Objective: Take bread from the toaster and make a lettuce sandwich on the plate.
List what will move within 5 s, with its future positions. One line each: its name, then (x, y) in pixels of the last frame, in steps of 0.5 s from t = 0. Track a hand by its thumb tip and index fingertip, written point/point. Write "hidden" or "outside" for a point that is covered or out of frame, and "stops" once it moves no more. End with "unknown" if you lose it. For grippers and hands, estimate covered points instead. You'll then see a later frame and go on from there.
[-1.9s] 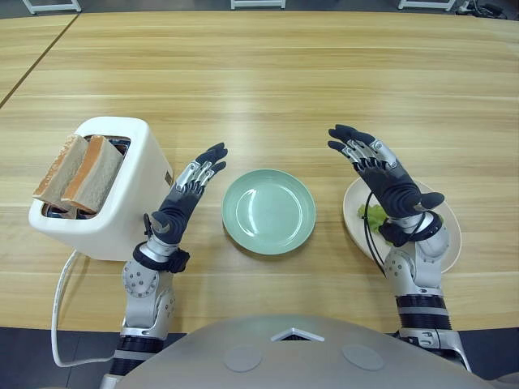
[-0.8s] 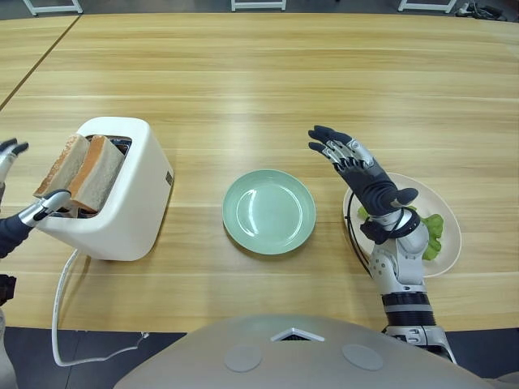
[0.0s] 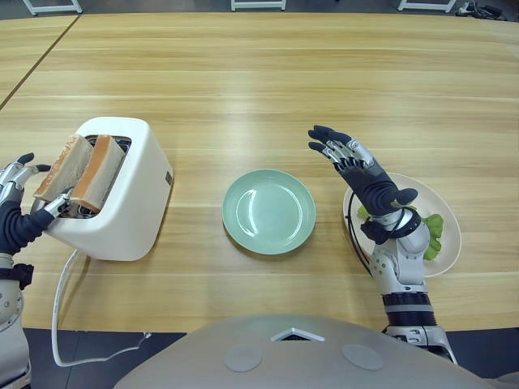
bread slice: (69, 173) (66, 172) (27, 85) (234, 123) (269, 192) (265, 211) stops
bread slice: (98, 175) (89, 178) stops
lettuce leaf: (403, 229) (403, 229) (403, 229) (403, 229) (403, 229) (403, 229) (408, 227) (397, 195) (323, 200) (263, 203) (262, 203)
white plate: (402, 224) (402, 224) (402, 224) (402, 224) (402, 224) (402, 224) (406, 231) stops
left robot hand: (74, 190)/(49, 168) (65, 197)/(49, 169) outside (234, 124)/(226, 96) (285, 196)/(288, 173) (296, 245)/(287, 186) (262, 216)/(247, 156) (247, 207)/(230, 153) (242, 207)/(229, 152) (227, 204)/(213, 144) (174, 193)/(138, 110)
right robot hand: (417, 192)/(309, 145) (418, 194)/(309, 146) (414, 191)/(311, 143) (425, 172)/(356, 118) (429, 186)/(377, 124) (404, 224)/(395, 185) (405, 229)/(396, 203) (395, 206)/(384, 186) (324, 205)/(311, 189) (271, 209)/(253, 190) (293, 227)/(260, 181)

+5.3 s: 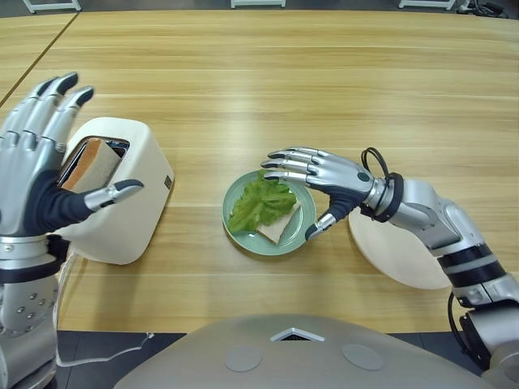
bread slice: (265, 211) (265, 211) (265, 211) (265, 211) (265, 211) (265, 211) (265, 211) (265, 211) (265, 211) (262, 187) (258, 156)
bread slice: (88, 178) (88, 178) (140, 170) (191, 161) (243, 152) (255, 176) (266, 200) (266, 200) (266, 200) (262, 177) (258, 149)
lettuce leaf: (261, 203) (261, 203) (261, 203) (261, 203) (261, 203) (260, 203) (259, 202) (259, 202) (259, 202) (256, 179) (252, 150)
green plate: (268, 211) (268, 211) (268, 211) (268, 211) (268, 211) (268, 211) (268, 211) (268, 211) (268, 211) (264, 188) (259, 158)
left robot hand: (143, 186)/(92, 90) (108, 194)/(63, 152) (148, 179)/(114, 144) (189, 163)/(165, 137) (230, 147)/(216, 130) (243, 167)/(234, 145) (257, 188)/(252, 161) (246, 234)/(247, 206) (232, 277)/(238, 258) (246, 264)/(251, 232) (267, 238)/(270, 189)
right robot hand: (307, 237)/(264, 176) (320, 246)/(277, 179) (323, 225)/(289, 161) (325, 203)/(300, 143) (328, 182)/(311, 125) (322, 182)/(306, 127) (315, 182)/(300, 129) (333, 235)/(298, 184) (316, 278)/(298, 258) (308, 253)/(292, 226) (306, 212)/(284, 168)

